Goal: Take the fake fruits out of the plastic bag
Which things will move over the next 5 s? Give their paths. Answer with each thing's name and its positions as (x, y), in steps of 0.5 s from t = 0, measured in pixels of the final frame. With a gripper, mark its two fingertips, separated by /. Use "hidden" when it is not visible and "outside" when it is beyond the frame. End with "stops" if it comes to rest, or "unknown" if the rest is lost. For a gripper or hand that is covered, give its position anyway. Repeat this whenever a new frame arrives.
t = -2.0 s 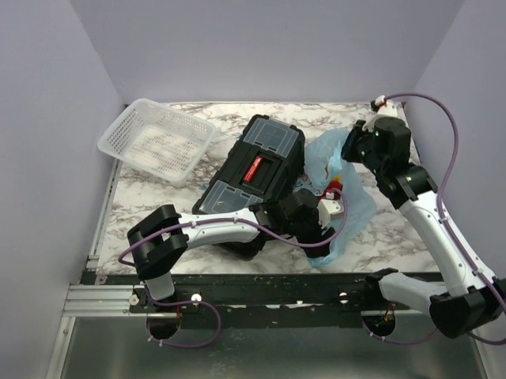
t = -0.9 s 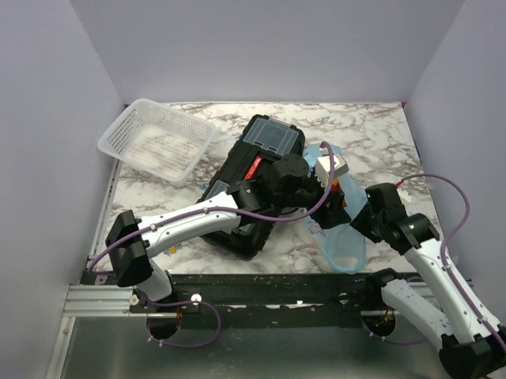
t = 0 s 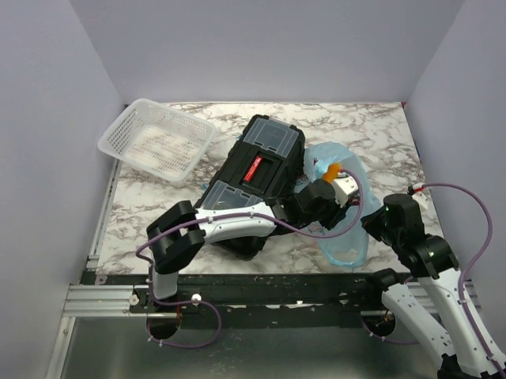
bunch of small red fruits: (345, 197) (345, 197) hidden hidden hidden (345, 197) (346, 201) (346, 200) (340, 197) (333, 198) (327, 200)
robot's left gripper: (340, 209)/(345, 215) (346, 195)/(351, 200) (343, 197)/(353, 207) (337, 195)/(347, 206) (335, 187)/(347, 199) (336, 190)/(346, 200) (332, 197)/(348, 214) (336, 199)/(342, 205) (336, 191)/(343, 198) (326, 202)/(332, 209) (313, 209)/(320, 215)
robot's right gripper: (364, 219)/(364, 219) (364, 225)/(364, 225) (365, 225)/(365, 225) (364, 225)/(364, 225) (353, 217)/(370, 233) (364, 223)/(364, 223) (363, 222)/(363, 222) (362, 222)/(362, 222) (362, 222)/(362, 222) (370, 210)/(370, 210) (375, 211)/(375, 211)

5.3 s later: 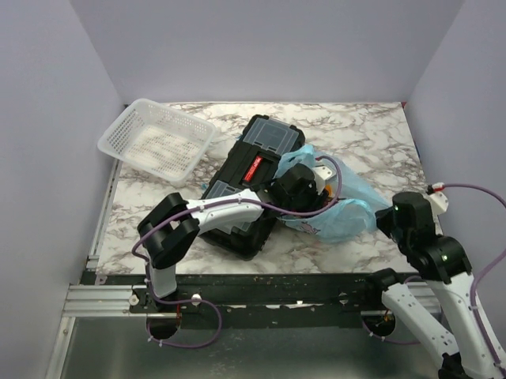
bunch of small red fruits: (323, 201) (321, 209) (327, 215) (338, 208) (335, 187) (289, 154) (206, 126) (167, 130) (168, 132) (180, 144) (184, 148)
robot's left gripper: (315, 203)/(321, 210) (313, 198)/(320, 204) (324, 211)/(329, 218) (339, 197)/(344, 205) (336, 191)/(341, 199) (295, 144)/(302, 152) (197, 122)/(207, 120) (161, 126)/(168, 120) (165, 130)/(172, 125) (167, 136)/(178, 127) (166, 130)/(178, 121)
robot's right gripper: (380, 213)/(380, 213) (376, 215)/(376, 215) (363, 211)/(364, 211) (370, 212)/(371, 213) (367, 215)/(367, 215) (367, 215)/(367, 215) (363, 215)/(363, 215) stops

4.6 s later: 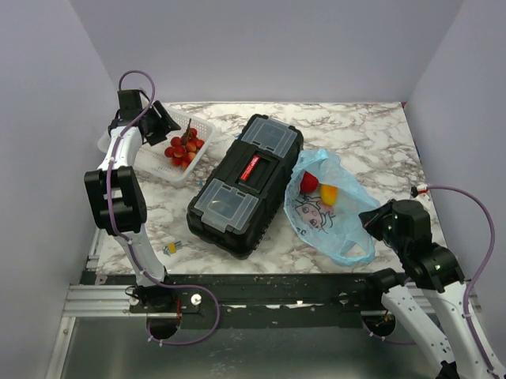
yellow-orange mango: (328, 193) (328, 193) (328, 193) (328, 193) (329, 194) (330, 197) (330, 197) hidden (330, 200) hidden (334, 204)
robot's left gripper: (166, 136)/(178, 127) (168, 126)/(181, 117) (211, 115)/(226, 114) (280, 181)/(291, 200) (313, 210)/(322, 225) (324, 210)/(334, 222) (328, 207)/(338, 216) (325, 190)/(340, 198) (326, 184)/(344, 193) (321, 194)/(338, 203) (329, 193)/(343, 200)
robot's right gripper: (362, 214)/(362, 214) (362, 214)/(362, 214) (361, 214)/(361, 214) (359, 215)/(359, 215) (359, 218)/(359, 218) (364, 227)/(364, 227) (362, 226)/(362, 226) (363, 218)/(363, 218) (362, 218)/(362, 218) (366, 222)/(366, 222) (366, 225)/(366, 225)

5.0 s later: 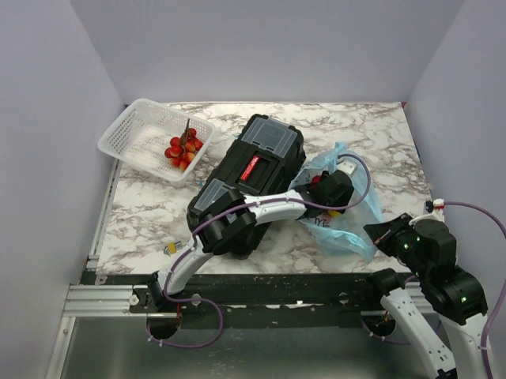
yellow-orange mango: (334, 204) (334, 203) (340, 199) (335, 203) (332, 202) (314, 188) (216, 133) (168, 134) (165, 142) (166, 155) (162, 167)
robot's left gripper: (329, 193)/(343, 200) (332, 195)/(343, 201) (336, 189)/(347, 197) (328, 198)/(338, 207) (329, 198)/(338, 209) (309, 183)/(318, 195) (209, 131)/(223, 130) (158, 138)/(165, 127) (158, 148)/(165, 137) (156, 160)/(166, 142) (162, 151)/(175, 132)
robot's right gripper: (367, 226)/(367, 226) (366, 225)/(366, 225) (364, 225)/(364, 225) (364, 223)/(364, 223) (361, 214)/(361, 214) stops

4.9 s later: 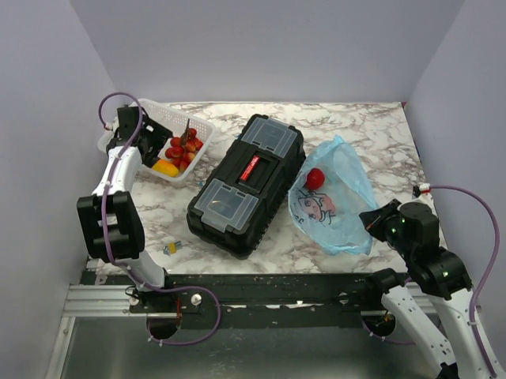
light blue plastic bag: (334, 197) (333, 197) (336, 198) (334, 196) (334, 196) (332, 197) (337, 200) (342, 203) (346, 205) stops
robot's left gripper: (159, 155)/(171, 136) (194, 123)/(217, 116) (266, 153)/(285, 169) (305, 182)/(320, 202) (311, 190)/(326, 204) (318, 184)/(332, 197) (327, 177)/(343, 191) (328, 177)/(346, 191) (322, 184)/(340, 197) (326, 188)/(336, 196) (332, 182)/(342, 191)
robot's right gripper: (362, 214)/(362, 214) (363, 214)/(363, 214) (361, 214)/(361, 214) (363, 214)/(363, 214) (362, 213)/(362, 213) (363, 214)/(363, 214) (372, 224)/(372, 224) (371, 226)/(371, 226) (376, 230)/(376, 230) (375, 228)/(375, 228) (371, 225)/(371, 225)

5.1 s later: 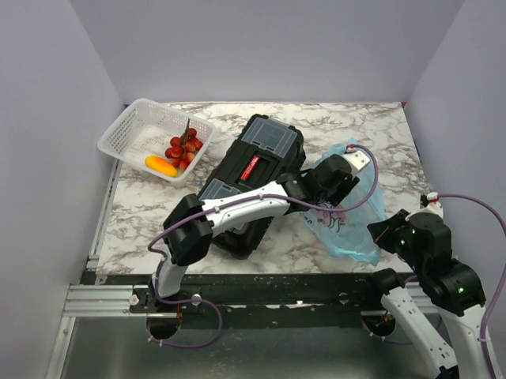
light blue plastic bag: (346, 204) (343, 203) (341, 200) (339, 200) (339, 200) (339, 200) (339, 200) (339, 200) (341, 193) (341, 167) (359, 167)
yellow-orange mango: (161, 166) (161, 166) (161, 166) hidden (161, 166) (162, 167) (160, 166) (157, 164) hidden (153, 157) (153, 159)
red pomegranate: hidden (338, 208) (313, 177) (240, 131) (177, 134) (165, 150) (169, 160) (173, 165) (175, 167) (175, 167) hidden
robot's left gripper: (332, 182)/(342, 192) (329, 199)/(337, 211) (305, 173)/(315, 182) (230, 129)/(242, 130) (167, 139)/(177, 131) (152, 153)/(159, 142) (154, 162)/(161, 149) (154, 159)/(167, 140) (191, 130)/(213, 128) (210, 138)/(235, 148) (193, 133)/(222, 145)
robot's right gripper: (370, 225)/(370, 225) (369, 222)/(369, 222) (368, 221)/(368, 221) (367, 222)/(367, 222) (366, 222)/(366, 222) (367, 222)/(367, 222) (366, 222)/(366, 222) (366, 222)/(366, 222) (364, 217)/(364, 217) (382, 179)/(383, 179) (393, 162)/(416, 173)

